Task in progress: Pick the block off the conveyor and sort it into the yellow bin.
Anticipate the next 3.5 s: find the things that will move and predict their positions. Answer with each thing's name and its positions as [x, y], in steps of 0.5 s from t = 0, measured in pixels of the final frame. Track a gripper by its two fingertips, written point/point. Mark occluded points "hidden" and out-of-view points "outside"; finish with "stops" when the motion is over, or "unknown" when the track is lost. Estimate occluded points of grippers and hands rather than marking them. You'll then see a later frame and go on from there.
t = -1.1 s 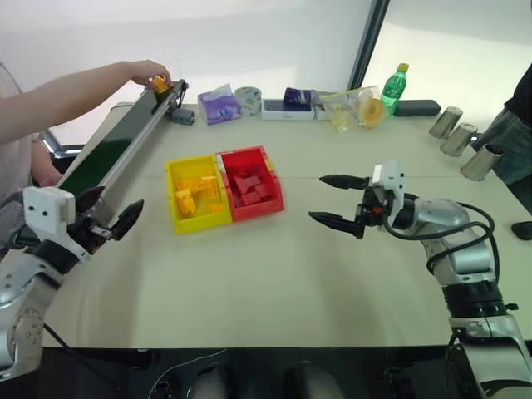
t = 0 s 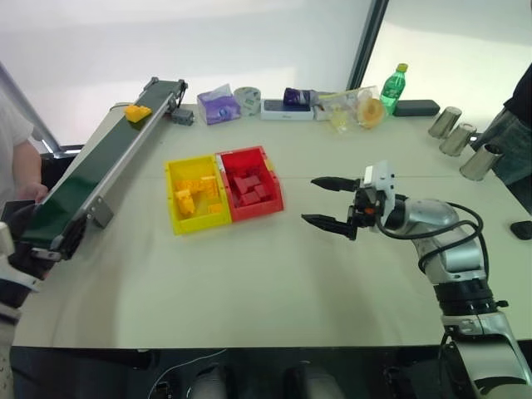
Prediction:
yellow toy block: [137, 113] [125, 127] [110, 146] [93, 164] [69, 190] [46, 213] [65, 201] [155, 150]
left gripper: [37, 205]/[86, 215] [6, 228]/[53, 233] [0, 229]/[41, 234] [4, 220]/[47, 217] [19, 210]/[61, 205] [17, 223]/[55, 218] [53, 209]/[78, 206] [141, 160]/[165, 159]

